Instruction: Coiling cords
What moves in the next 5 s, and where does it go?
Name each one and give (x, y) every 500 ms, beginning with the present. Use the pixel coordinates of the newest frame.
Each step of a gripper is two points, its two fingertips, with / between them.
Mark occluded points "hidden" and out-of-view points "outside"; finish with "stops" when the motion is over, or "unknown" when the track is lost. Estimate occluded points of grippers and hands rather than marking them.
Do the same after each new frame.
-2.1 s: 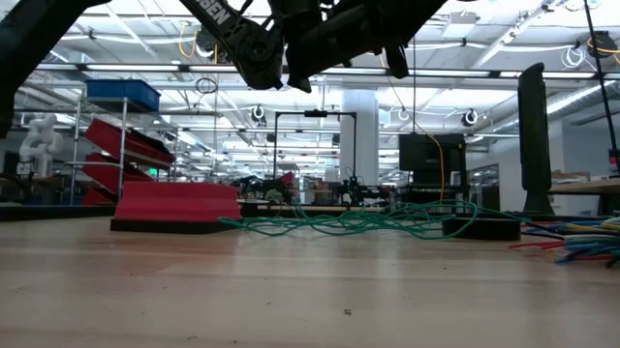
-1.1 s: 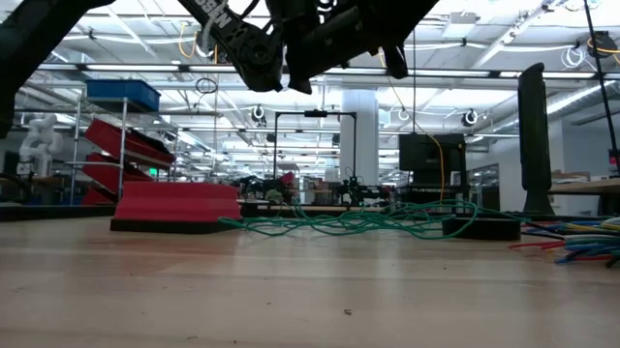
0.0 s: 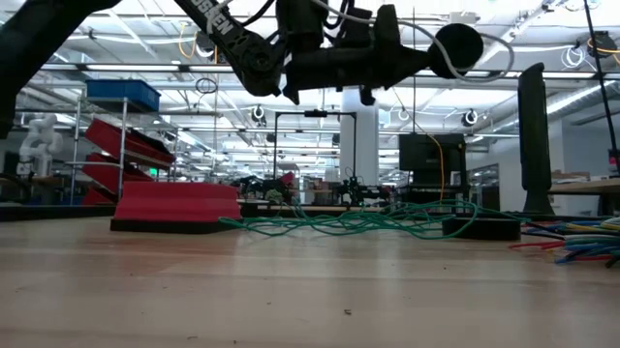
black spool: (455, 50) (457, 61) (467, 55) (474, 52) (470, 54) (475, 40) (480, 27) (481, 17) (481, 3) (473, 0) hidden
white cord: (412, 29) (417, 37) (430, 43) (434, 43) (436, 41) (446, 30) (441, 26) (430, 43) (389, 27) (323, 50) (312, 54)
robot's left gripper: (432, 58)/(432, 58) (436, 64)/(436, 64) (443, 59)/(443, 59) (448, 54)/(448, 54) (448, 55)/(448, 55) (448, 51)/(448, 51) (451, 36)/(451, 36) (456, 25)/(456, 25) (456, 2)/(456, 2) outside outside
robot's right gripper: outside (438, 24)/(441, 18) (421, 36)/(423, 31) (411, 47)/(412, 41) (408, 46)/(409, 46) (406, 39)/(406, 39) (407, 3)/(407, 3) outside outside outside outside

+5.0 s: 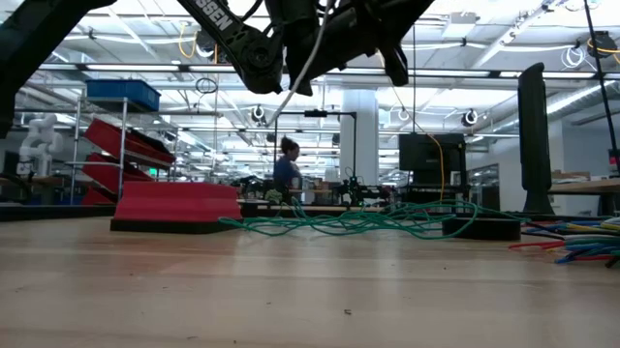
black spool: hidden hidden hidden (402, 208) (400, 207) (396, 207) (389, 207) (383, 207) (377, 205) (391, 127) (463, 60)
white cord: (312, 54) (327, 49) (361, 68) (399, 109) (391, 134) (369, 166) (356, 171) (354, 178) (354, 198) (377, 193) (410, 183)
green cord: (368, 220) (368, 220) (368, 221) (367, 222) (365, 222) (362, 222) (355, 217) (353, 217) (353, 220) (357, 222) (361, 223)
robot's left gripper: outside outside outside (439, 48)/(439, 48) (351, 213)/(349, 211) (329, 222)/(328, 226) (304, 145)/(304, 151) (307, 98)/(310, 102) (292, 111)/(293, 114) (304, 129)/(305, 131) (369, 72)/(367, 67)
robot's right gripper: outside outside outside outside (458, 50)/(462, 46) (474, 149)/(467, 139) (424, 159)/(418, 152) (380, 214)/(378, 204) (378, 201)/(378, 200) (392, 118)/(392, 118) (461, 44)/(461, 44)

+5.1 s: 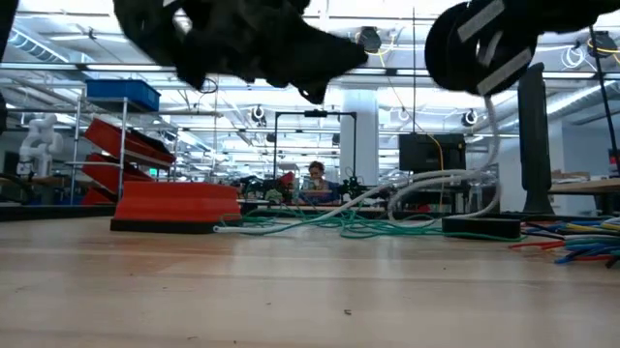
black spool: (480, 48) (480, 2) (490, 11) (460, 36) (412, 8) (412, 2) (410, 0) (410, 0) (411, 0) (415, 3) (423, 18)
white cord: (417, 182) (436, 159) (438, 173) (427, 183) (389, 168) (387, 176) (389, 176) (389, 176) (393, 177) stops
robot's left gripper: (366, 57)/(361, 50) (407, 67)/(399, 58) (415, 64)/(407, 55) (432, 112)/(431, 107) (422, 101)/(426, 100) (413, 84)/(419, 82) (427, 64)/(434, 63) (421, 79)/(428, 78) (425, 99)/(432, 99) (433, 109)/(435, 109) (459, 82)/(460, 83)
robot's right gripper: (473, 26)/(473, 26) outside outside (450, 24)/(450, 24) outside outside outside outside outside outside (424, 11)/(424, 11)

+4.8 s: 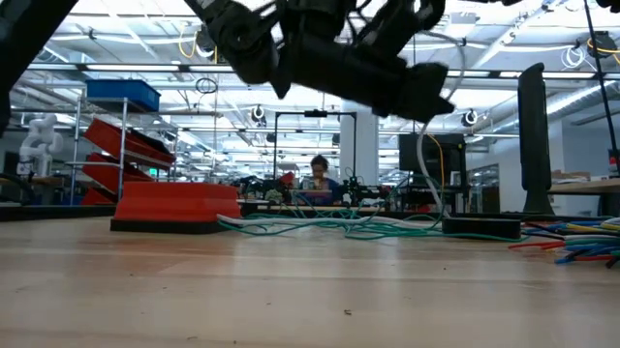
black spool: (420, 7) (428, 34) (438, 44) (444, 28) (436, 18) (428, 11) (432, 1) (436, 0) (442, 0) (440, 13) (442, 46)
white cord: (399, 178) (393, 171) (385, 164) (385, 165) (395, 173) (399, 173) (400, 171) (400, 168) (400, 165) (401, 167) (403, 170)
robot's left gripper: (450, 105)/(451, 105) (440, 65)/(441, 65) (413, 21)/(413, 21) (400, 66)/(400, 66) (428, 74)/(429, 73) (427, 70)/(432, 69) (425, 71)/(431, 70) (425, 72)/(430, 70) (421, 82)/(427, 81) (424, 81)/(425, 81) (437, 75)/(437, 75)
robot's right gripper: outside (430, 33)/(430, 33) (445, 34)/(445, 34) (452, 2)/(452, 2) (437, 8)/(437, 8) outside outside outside outside outside (445, 28)/(445, 28)

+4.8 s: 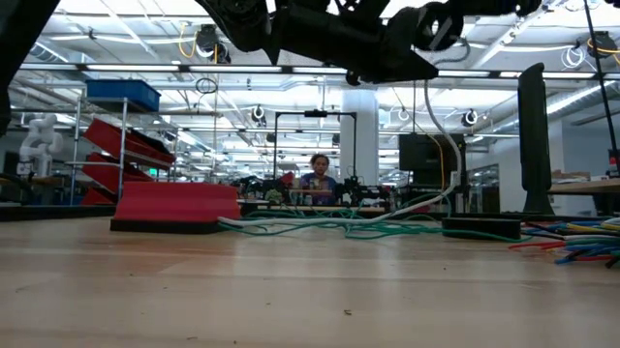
black spool: (435, 26) (451, 76) (449, 102) (444, 85) (443, 55) (444, 40) (449, 26) (446, 22) (424, 42) (408, 59) (395, 73)
white cord: (403, 169) (402, 171) (399, 173) (392, 183) (393, 182) (392, 180) (385, 175) (382, 172) (382, 180) (378, 187) (373, 193)
robot's left gripper: (434, 72)/(434, 72) (437, 53)/(437, 53) (423, 70)/(423, 70) (405, 101)/(405, 101) (415, 113)/(418, 113) (423, 125)/(426, 124) (425, 129)/(428, 129) (428, 129)/(429, 129) (436, 130)/(436, 130) (435, 133)/(435, 133) (427, 151)/(427, 151)
robot's right gripper: (439, 11)/(439, 11) (452, 60)/(452, 60) (448, 85)/(448, 85) (443, 62)/(443, 62) (442, 38)/(442, 38) (443, 22)/(443, 22) (446, 7)/(446, 7) (446, 1)/(446, 1) (420, 32)/(420, 32) (394, 58)/(394, 58) (392, 67)/(392, 67)

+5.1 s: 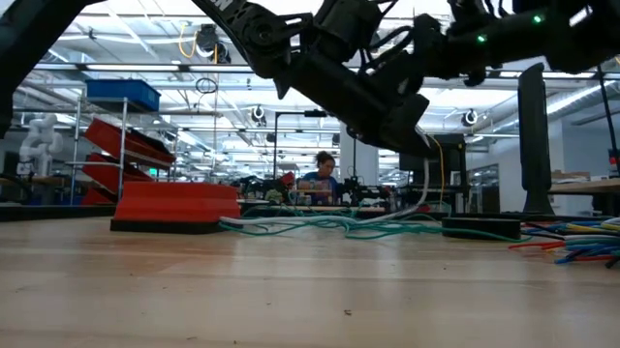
black spool: (400, 75) (410, 85) (414, 88) (415, 83) (420, 72) (424, 60) (435, 56) (450, 72) (465, 69) (478, 60) (481, 54)
white cord: (375, 193) (376, 192) (377, 192) (390, 186) (413, 172) (432, 159) (439, 144) (442, 136) (444, 133) (446, 130) (451, 129)
robot's left gripper: (427, 155)/(427, 155) (434, 121)/(434, 121) (428, 138)/(428, 138) (443, 141)/(443, 141) (464, 98)/(464, 98) (477, 75)/(477, 75) (473, 70)/(473, 70) (465, 60)/(465, 60) (464, 67)/(464, 67) (453, 78)/(453, 78) (470, 63)/(470, 63)
robot's right gripper: (399, 65)/(399, 65) (416, 85)/(416, 85) (413, 84)/(413, 84) (416, 79)/(416, 79) (417, 67)/(417, 67) (415, 53)/(415, 53) (428, 51)/(428, 51) (443, 58)/(443, 58) (455, 49)/(455, 49) (474, 39)/(474, 39) (476, 39)/(476, 39)

